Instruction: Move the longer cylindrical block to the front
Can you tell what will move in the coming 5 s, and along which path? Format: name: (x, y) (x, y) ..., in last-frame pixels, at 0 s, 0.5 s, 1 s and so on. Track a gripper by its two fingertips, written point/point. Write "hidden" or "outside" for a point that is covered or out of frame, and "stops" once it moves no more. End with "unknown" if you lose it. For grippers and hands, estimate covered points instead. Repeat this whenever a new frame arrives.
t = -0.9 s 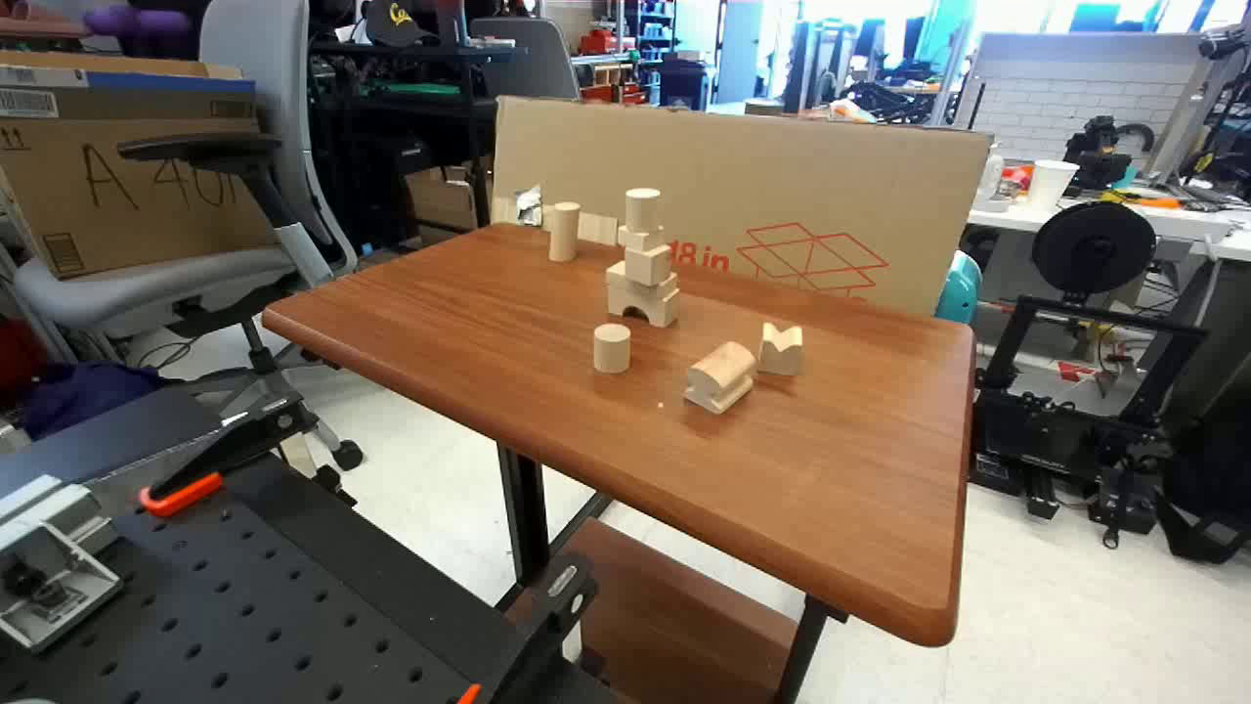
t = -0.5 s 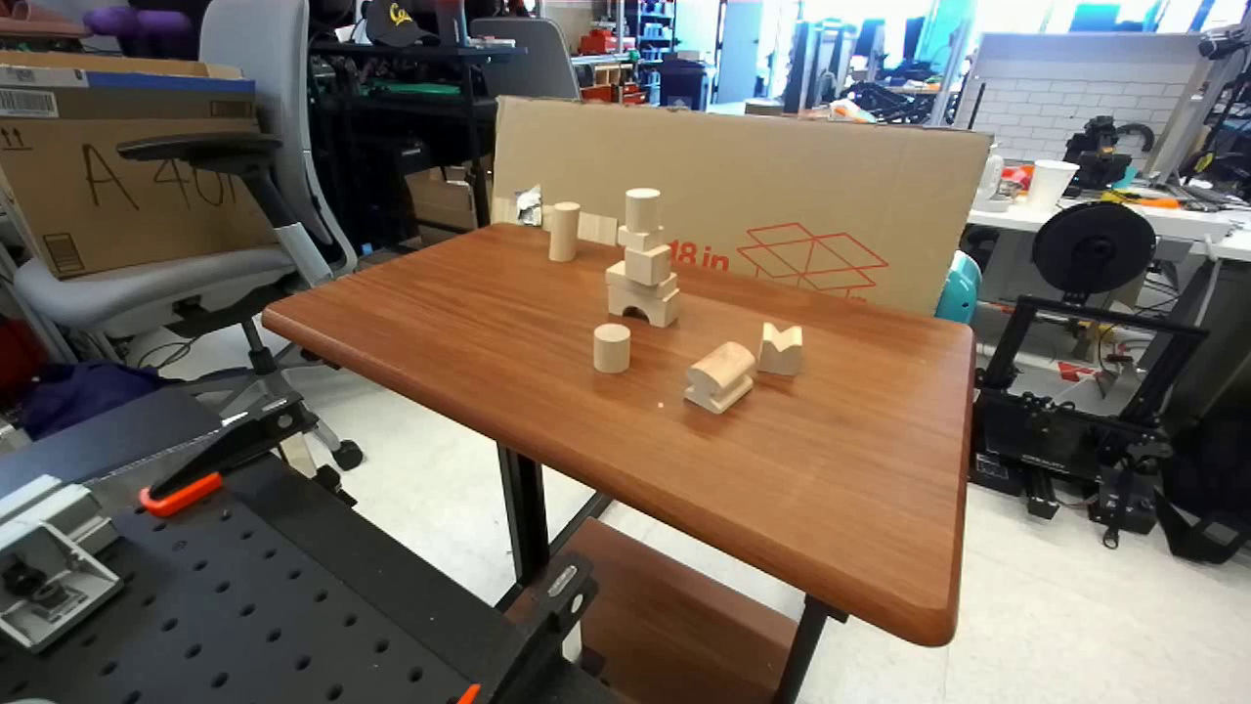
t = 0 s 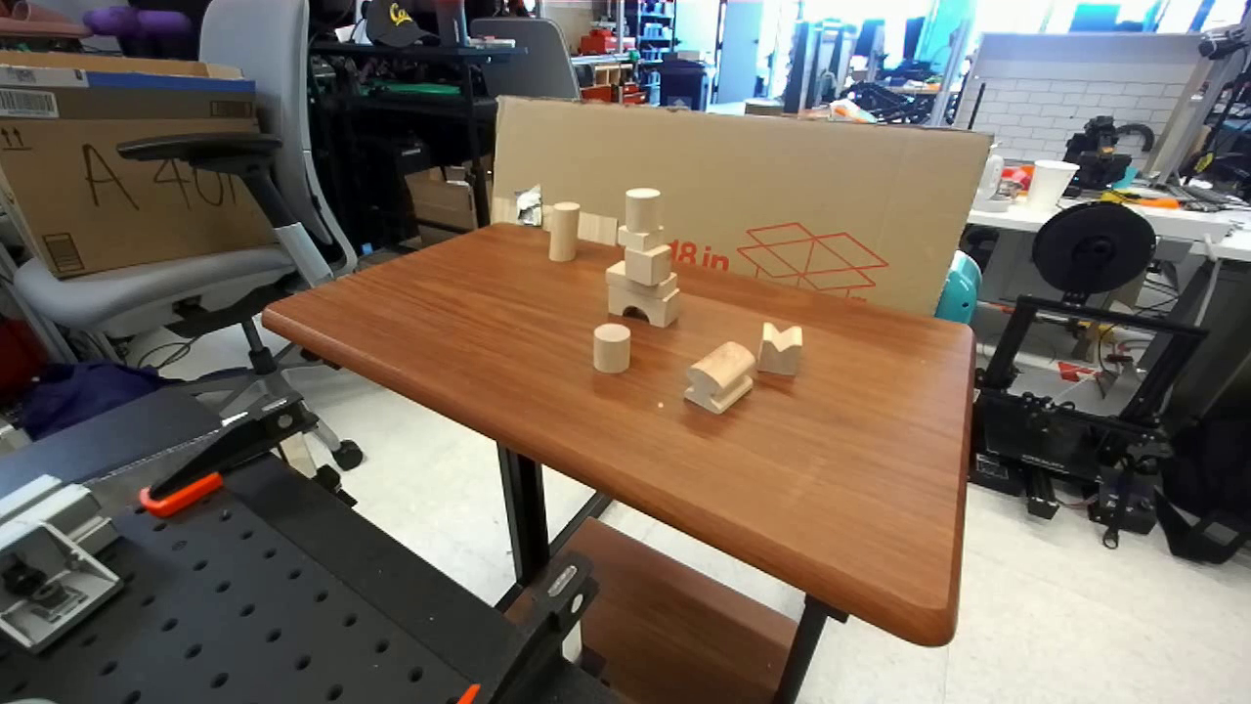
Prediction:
long wooden cylinder: (563, 233) (563, 233) (563, 233) (563, 233) (563, 233) (563, 233) (563, 233) (564, 233) (569, 229) (562, 201) (524, 179)
gripper: outside (406, 11)/(320, 13) (520, 87)/(444, 77) (580, 143)/(510, 129) (578, 163)/(512, 150) (592, 179)/(528, 167) (588, 221)/(526, 207) (590, 224)/(535, 215) (583, 221)/(560, 218) (579, 182)/(556, 179) (535, 153)/(509, 150)

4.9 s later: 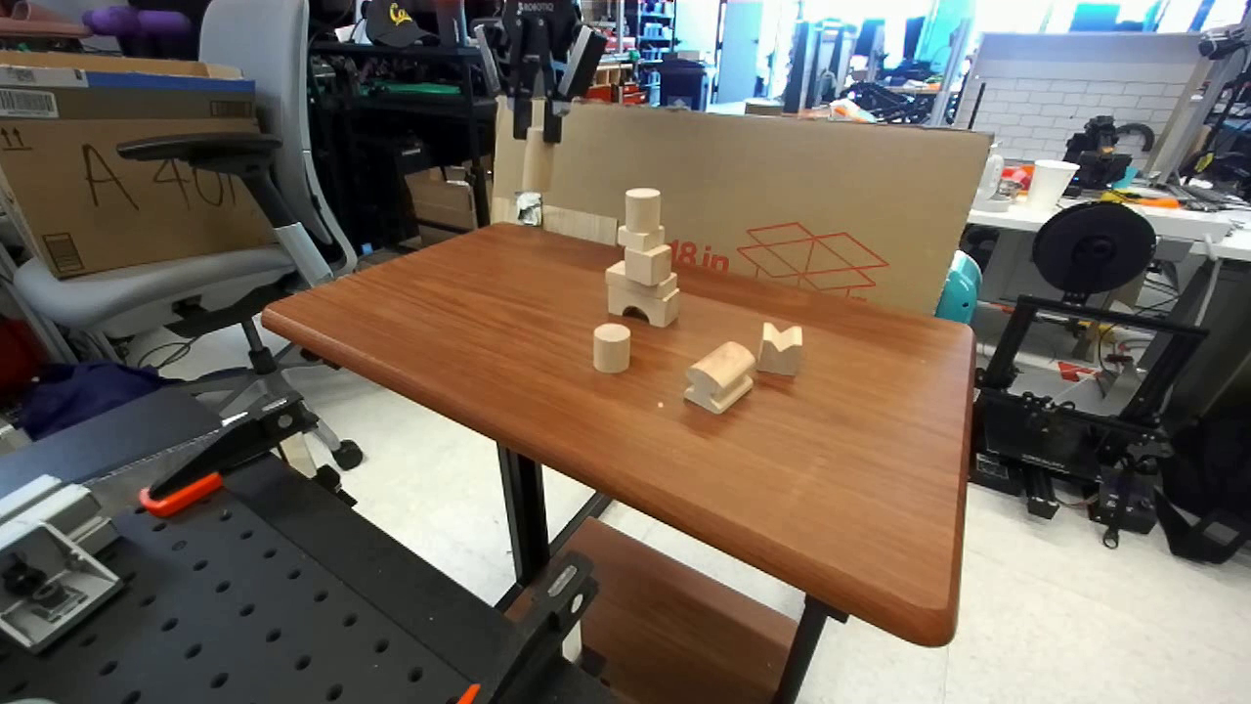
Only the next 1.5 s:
long wooden cylinder: (538, 160) (489, 230) (495, 273) (497, 282)
gripper: (550, 144)/(525, 141) (500, 212)/(473, 208) (505, 259)/(479, 253) (507, 269)/(471, 259)

